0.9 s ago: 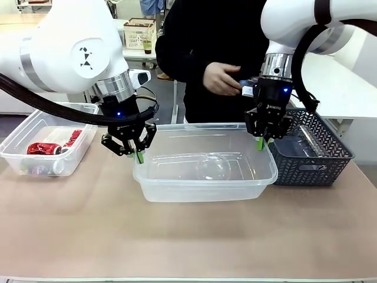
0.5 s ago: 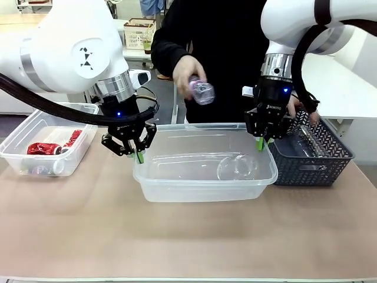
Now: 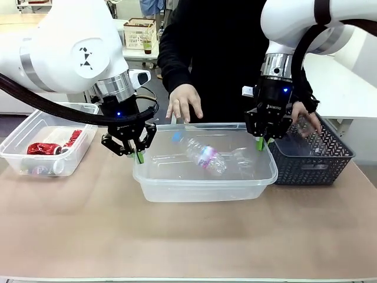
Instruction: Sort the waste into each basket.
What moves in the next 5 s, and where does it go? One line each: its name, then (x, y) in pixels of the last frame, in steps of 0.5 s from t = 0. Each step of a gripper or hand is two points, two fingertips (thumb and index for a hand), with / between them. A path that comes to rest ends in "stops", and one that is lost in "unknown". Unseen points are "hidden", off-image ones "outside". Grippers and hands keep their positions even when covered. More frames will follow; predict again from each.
clear plastic bin: (205, 163) (205, 163) (205, 163) (205, 163) (205, 163) (205, 163) (205, 163) (200, 138) (199, 131) stops
clear plastic cup: (243, 164) (233, 166) (233, 166) (233, 166) (240, 165) (240, 165) (240, 165) (231, 139) (228, 132) stops
small water bottle with blue cap: (200, 154) (181, 170) (195, 174) (195, 174) (184, 186) (183, 186) (182, 187) (182, 159) (182, 151) stops
large clear bottle: (310, 140) (259, 80) (188, 78) (204, 131) (190, 162) (189, 162) (189, 163) (187, 137) (187, 130) stops
hand on the left: (201, 117)/(187, 122) (228, 72)/(232, 102) (193, 72)/(180, 74) (217, 131)/(202, 136) (177, 110)/(169, 119) (173, 113)/(167, 122) (170, 116)/(166, 125) (160, 99)/(169, 118) (156, 96)/(167, 119) (156, 98)/(166, 121) (156, 99)/(168, 121)
hand on the right: (294, 123)/(315, 132) (265, 73)/(265, 88) (246, 84)/(245, 103) outside (237, 97)/(238, 111) (237, 97)/(231, 117) (237, 97)/(223, 122) (236, 93)/(222, 120) (235, 96)/(224, 121) (236, 99)/(225, 123) (236, 99)/(225, 122)
robot's left gripper: (141, 161)/(139, 161) (141, 161)/(139, 161) (141, 161)/(139, 161) (141, 161)/(139, 161) (141, 161)/(139, 161) (141, 161)/(139, 161) (141, 161)/(139, 161) (142, 132)/(140, 132) (148, 133)/(146, 133) (147, 131)/(145, 131) (151, 129)/(142, 131)
robot's right gripper: (262, 150)/(259, 150) (262, 150)/(259, 150) (262, 150)/(259, 150) (262, 150)/(259, 150) (262, 150)/(259, 150) (262, 150)/(259, 150) (262, 150)/(259, 150) (252, 129)/(249, 128) (247, 124)/(245, 124) (248, 122)/(245, 122) (253, 122)/(240, 121)

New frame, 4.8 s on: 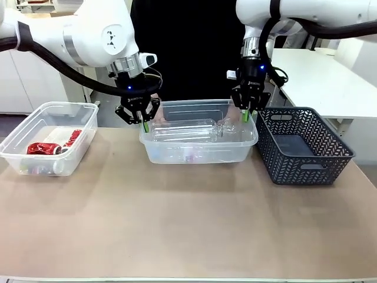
clear plastic bin: (199, 132) (198, 132) (198, 132) (198, 131) (199, 131) (199, 130) (192, 120) (179, 104) (147, 120) (123, 137) (119, 140)
clear plastic cup: (229, 132) (229, 132) (229, 133) (229, 132) (230, 132) (230, 131) (212, 121) (183, 106) (141, 125) (110, 143) (104, 145)
small water bottle with blue cap: (182, 152) (182, 151) (182, 151) (182, 151) (184, 150) (184, 150) (177, 133) (164, 108) (136, 117) (115, 131) (112, 134)
large clear bottle: (187, 131) (187, 131) (188, 130) (188, 130) (189, 130) (190, 129) (184, 117) (172, 98) (149, 114) (131, 131) (128, 134)
hand on the left: (156, 98)/(167, 121) (156, 100)/(169, 121) (156, 101)/(171, 120) (156, 102)/(173, 120) (157, 102)/(174, 119) (157, 101)/(174, 119) (154, 95)/(165, 112) (149, 86)/(148, 102) (137, 93)/(138, 106) (126, 101)/(133, 112) (124, 105)/(132, 115)
hand on the right: (236, 99)/(225, 122) (236, 100)/(226, 122) (236, 101)/(227, 122) (236, 101)/(228, 121) (237, 101)/(229, 121) (237, 100)/(229, 120) (230, 93)/(222, 119) (217, 84)/(211, 120) (216, 100)/(211, 121) (226, 120)/(225, 127) (239, 130)/(243, 134)
robot's left gripper: (147, 130)/(145, 131) (156, 122)/(134, 126) (144, 94)/(120, 102) (139, 120)/(115, 128) (140, 111)/(114, 121) (145, 111)/(119, 121) (83, 36)/(85, 76) (69, 34)/(75, 76) stops
robot's right gripper: (248, 122)/(245, 122) (257, 114)/(237, 111) (279, 98)/(258, 86) (296, 112)/(273, 95) (291, 109)/(268, 92) (290, 107)/(268, 89) (368, 96)/(372, 50) outside (376, 104)/outside stops

